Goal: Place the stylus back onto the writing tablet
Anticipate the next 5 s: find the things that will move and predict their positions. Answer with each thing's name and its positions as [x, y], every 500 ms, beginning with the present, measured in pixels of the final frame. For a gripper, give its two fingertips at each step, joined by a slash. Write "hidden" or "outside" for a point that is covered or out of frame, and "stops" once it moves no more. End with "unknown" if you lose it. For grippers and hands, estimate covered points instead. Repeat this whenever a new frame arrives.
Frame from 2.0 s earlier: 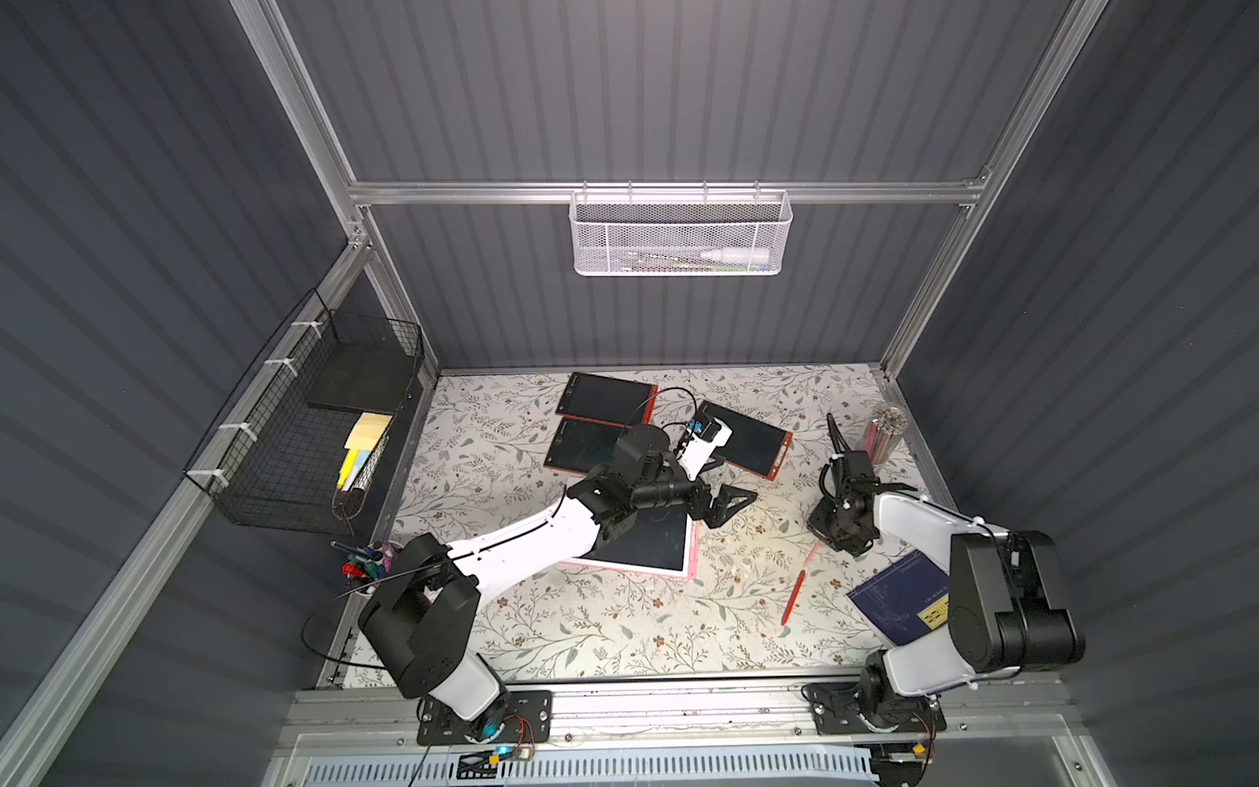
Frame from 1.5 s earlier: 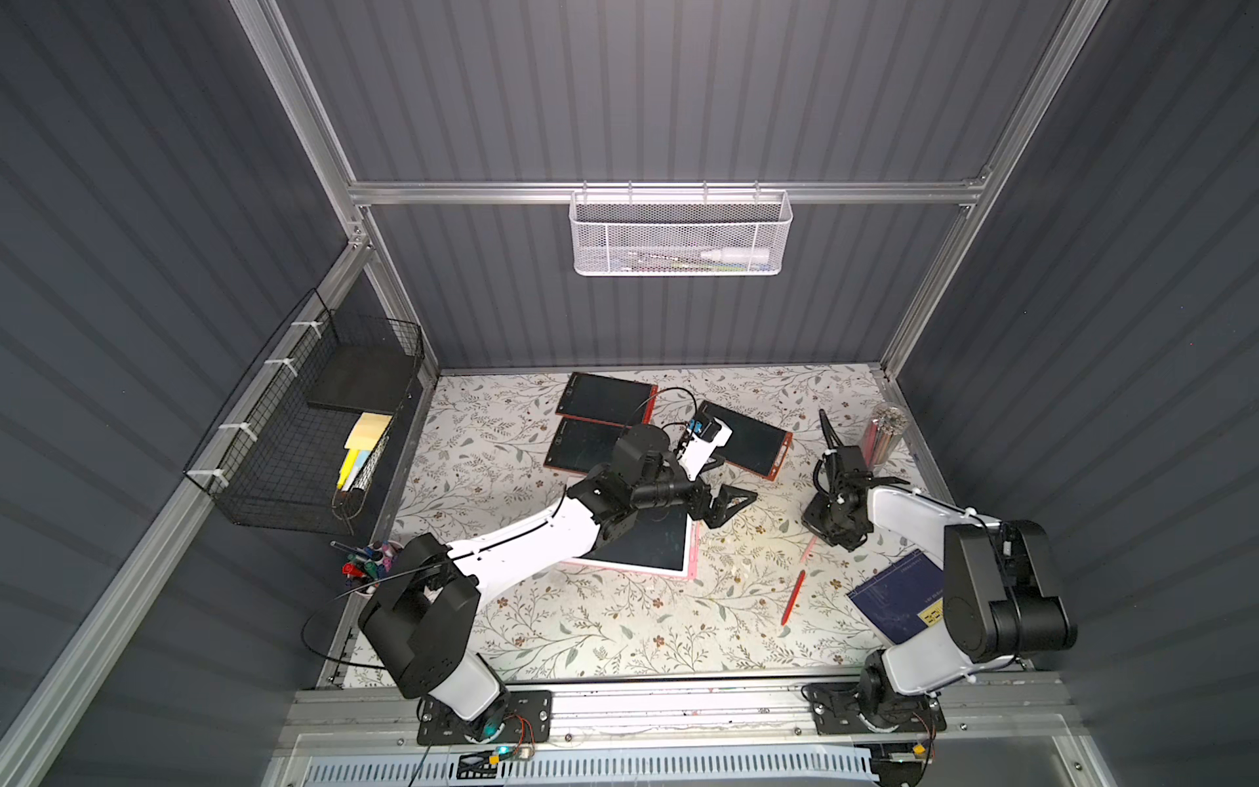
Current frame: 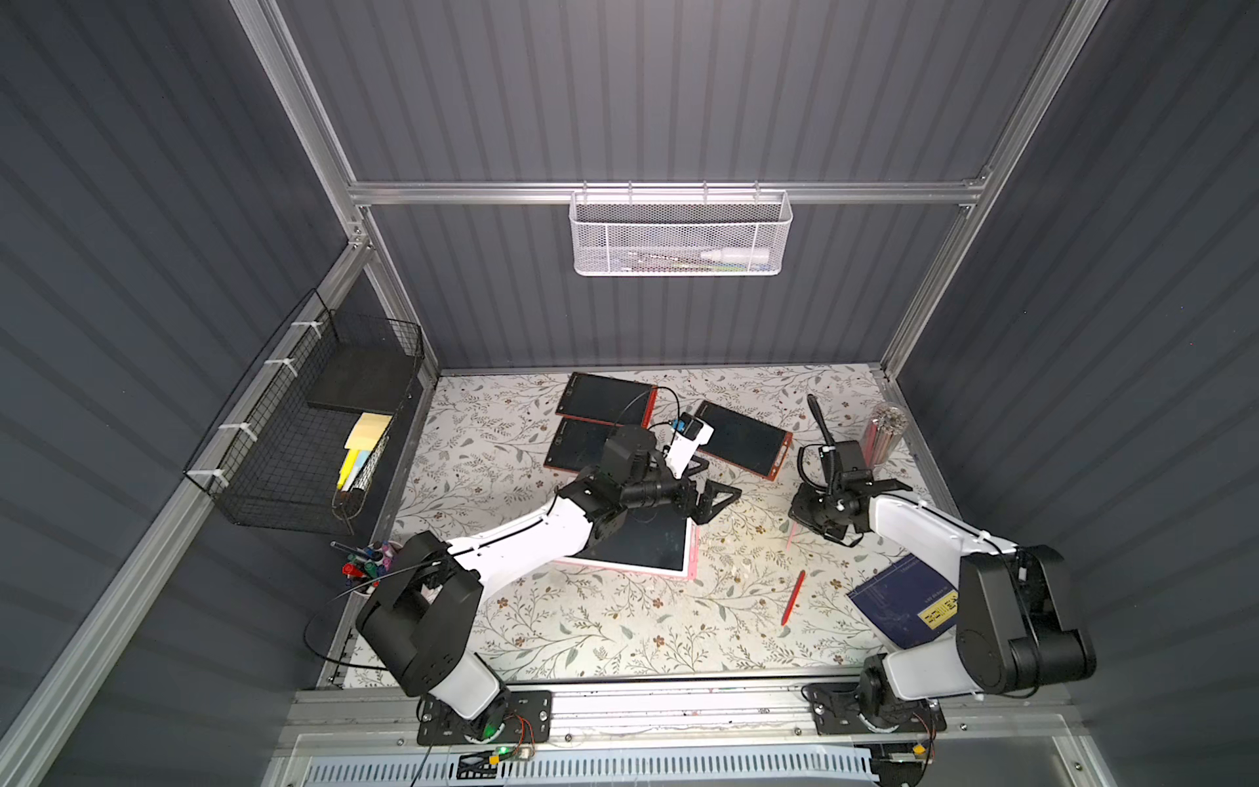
pink stylus: [789, 527] [750, 526] [716, 523] [701, 525] [699, 528] [696, 531] [694, 533] [690, 533] [690, 533] [690, 533] [696, 486]
robot's left gripper: [708, 462]/[737, 490] [674, 460]/[708, 485] [661, 457]/[697, 483] [656, 482]/[692, 505] [658, 483]/[693, 505] [659, 481]/[694, 505] [660, 482]/[695, 505] [660, 481]/[695, 505] [660, 493]/[693, 515] [662, 518]/[690, 533] [668, 502]/[689, 517]
robot's right gripper: [795, 514]/[797, 515] [749, 501]/[750, 502] [713, 499]/[714, 500] [695, 507]/[697, 508] [693, 513]/[696, 514] [690, 516]/[696, 518] [691, 520]/[699, 523] [687, 521]/[697, 523] [691, 522]/[693, 523] [690, 519]/[692, 520] [695, 480]/[696, 481]

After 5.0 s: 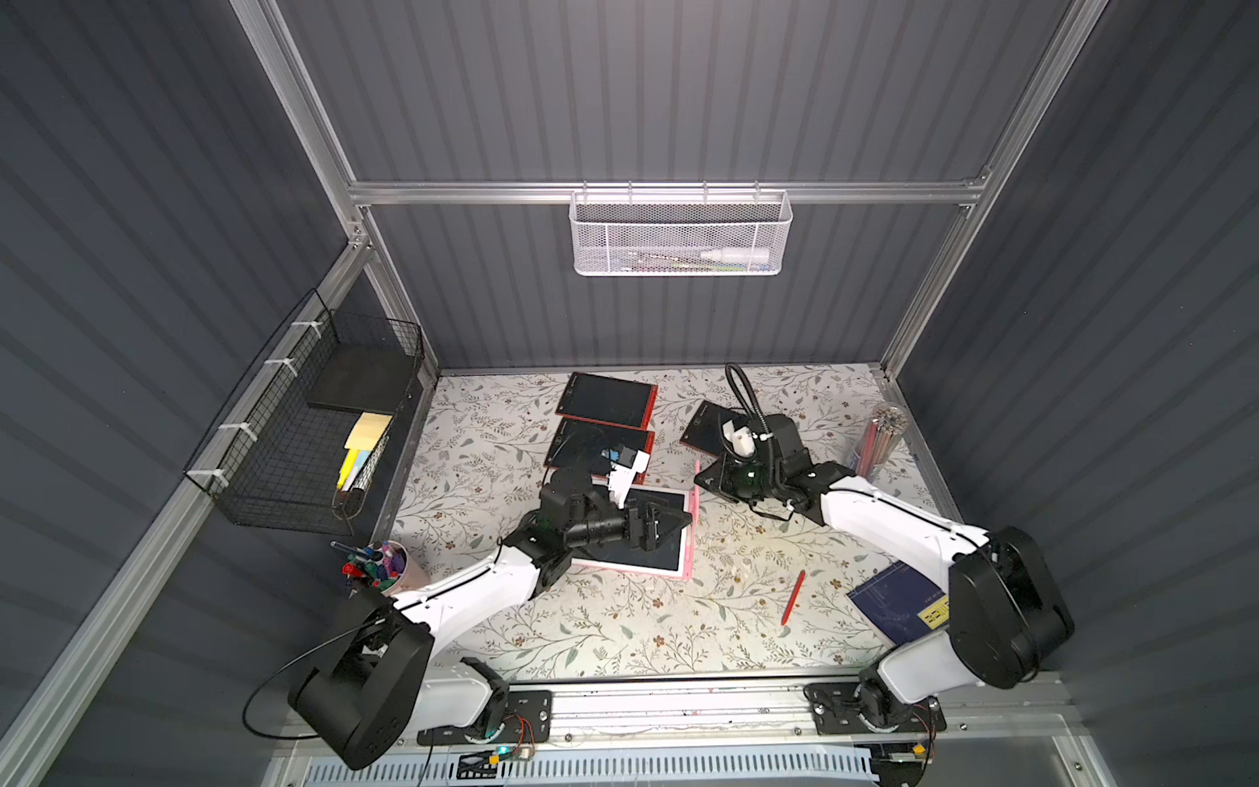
pink stylus: [696, 486] [692, 468] [685, 460] [685, 466] [683, 470] [683, 470] [683, 468] [679, 472] [679, 504] [684, 515] [686, 519]
robot's left gripper: [668, 502]/[689, 517] [676, 489]/[688, 506] [686, 499]/[691, 510] [688, 503]/[691, 507] [690, 496]/[692, 498] [691, 494]/[692, 495] [690, 494]/[691, 494] [685, 499]/[685, 499] [678, 526]/[679, 526] [680, 537]/[681, 537] [687, 541]/[689, 541]
robot's right gripper: [695, 480]/[696, 481] [692, 466]/[694, 467] [682, 457]/[683, 458] [682, 464]/[683, 465] [683, 470]/[684, 471] [682, 469]/[683, 470] [685, 471]/[686, 472] [695, 469]/[700, 473] [719, 479]/[731, 482] [716, 493]/[741, 493] [721, 511]/[748, 506]

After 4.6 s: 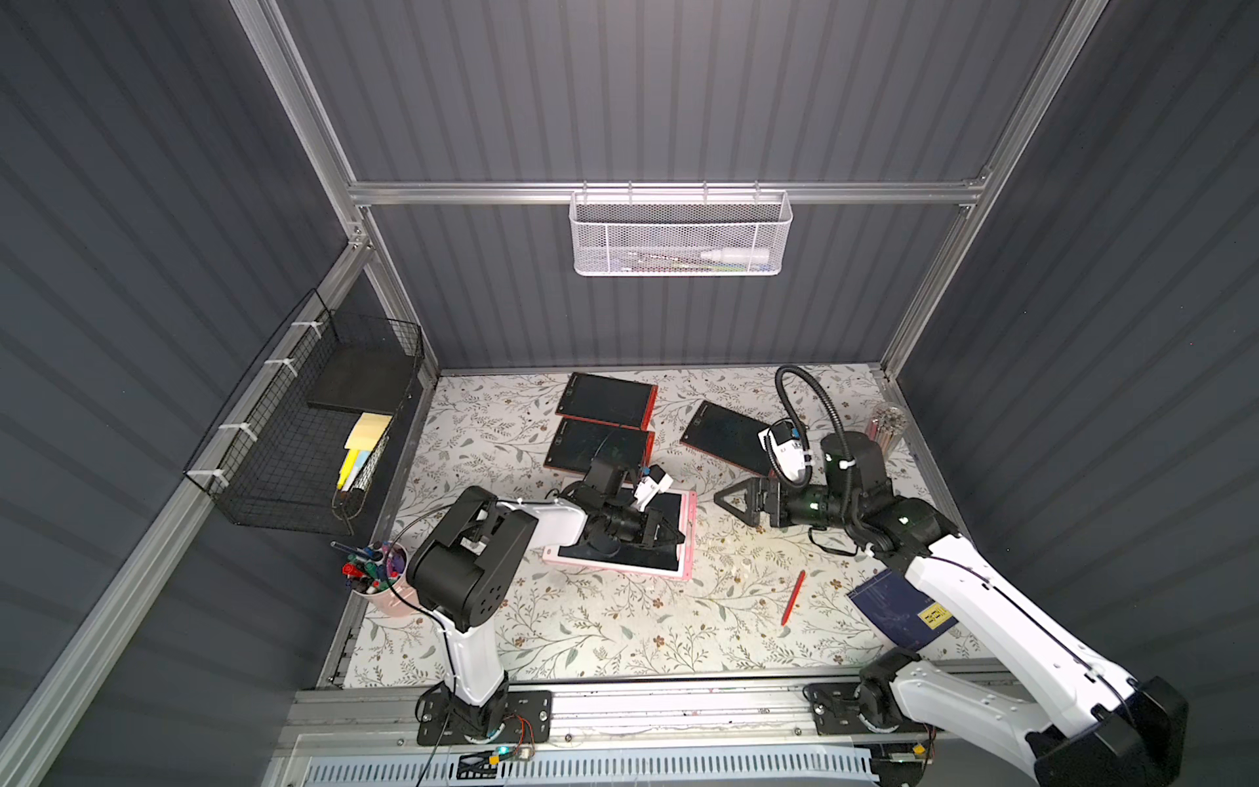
robot's right gripper: [716, 498]/[743, 496] [721, 514]/[748, 509] stops

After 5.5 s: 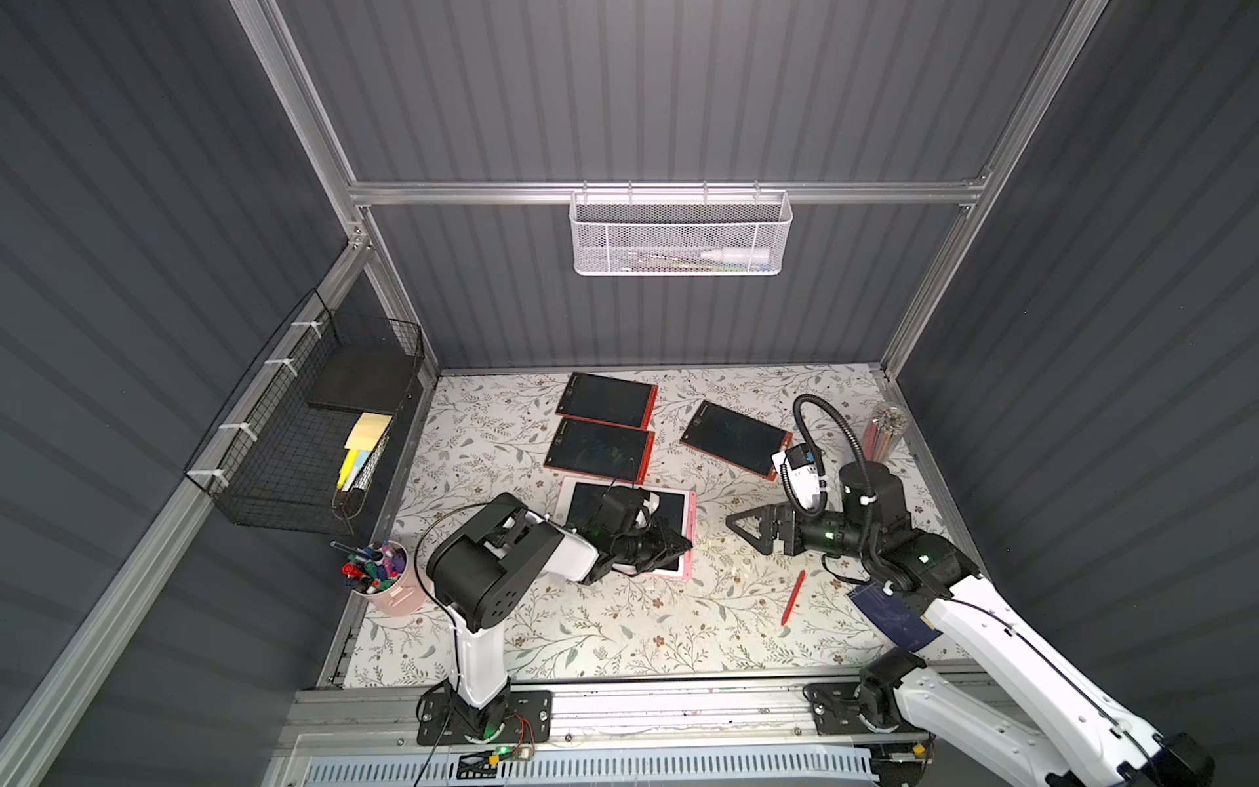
pink stylus: [692, 521] [692, 521] [694, 520] [692, 515] [685, 511] [679, 509] [672, 507] stops
pink and white writing tablet: [622, 527] [622, 527] [622, 527] [619, 527] [614, 526] [608, 525] [602, 525] stops
robot's left gripper: [690, 546]/[692, 544] [689, 547]/[693, 544] [688, 544]/[695, 540] [686, 538]/[695, 534] [680, 533]/[687, 529] [675, 529]/[682, 526] [669, 527]/[675, 524] [660, 522]/[667, 519] [653, 517]/[659, 514] [656, 500]/[666, 497] [645, 491]/[660, 488]

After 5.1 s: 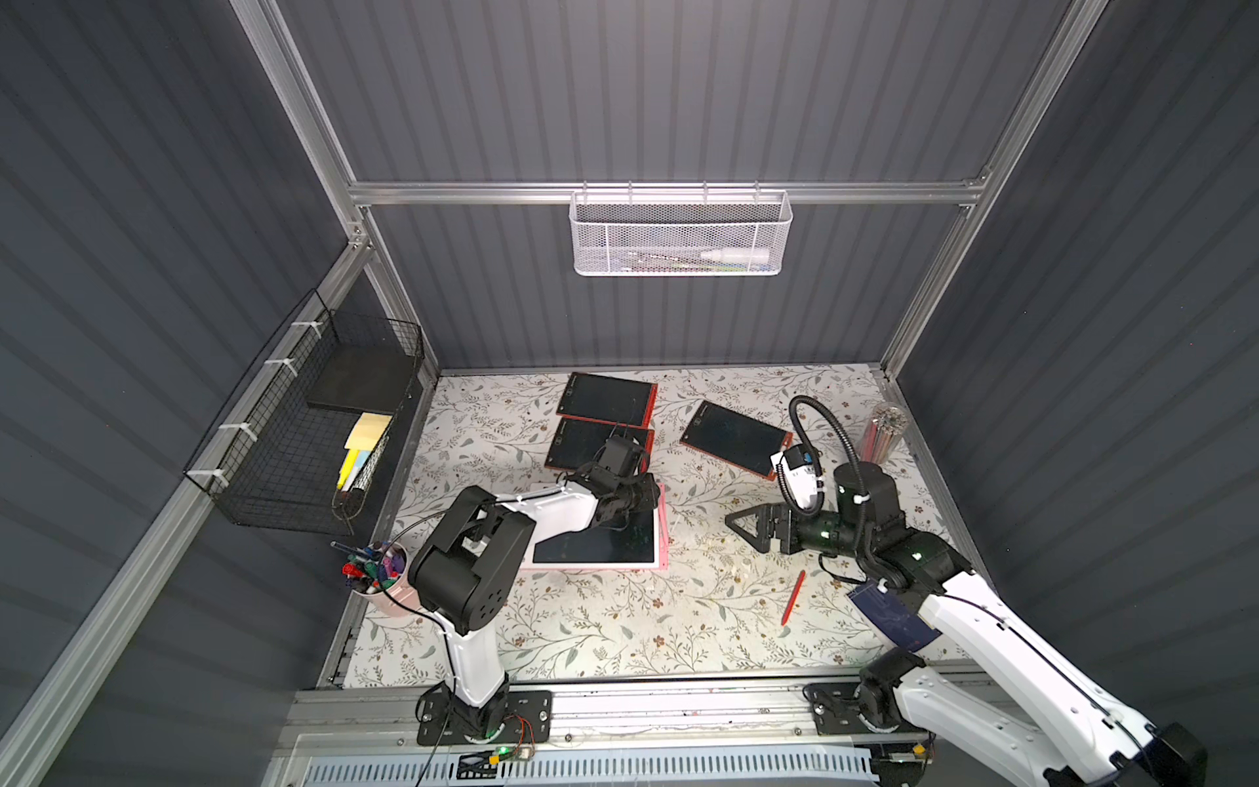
robot's left gripper: [645, 493]/[660, 491] [650, 502]/[666, 501] [657, 506]/[669, 506] [657, 506]/[666, 506] [658, 509]/[666, 509] [661, 510]/[668, 511] [663, 512]/[669, 513] [667, 497]/[671, 498] [660, 516]/[660, 516] stops
robot's right gripper: [727, 519]/[754, 514] [728, 519]/[755, 514] [728, 518]/[755, 513] [728, 518]/[755, 514] [728, 518]/[755, 514] [728, 518]/[755, 514] [728, 518]/[755, 514] [720, 509]/[744, 510] [701, 511]/[707, 513] [676, 505]/[677, 505] [666, 498]/[666, 498]

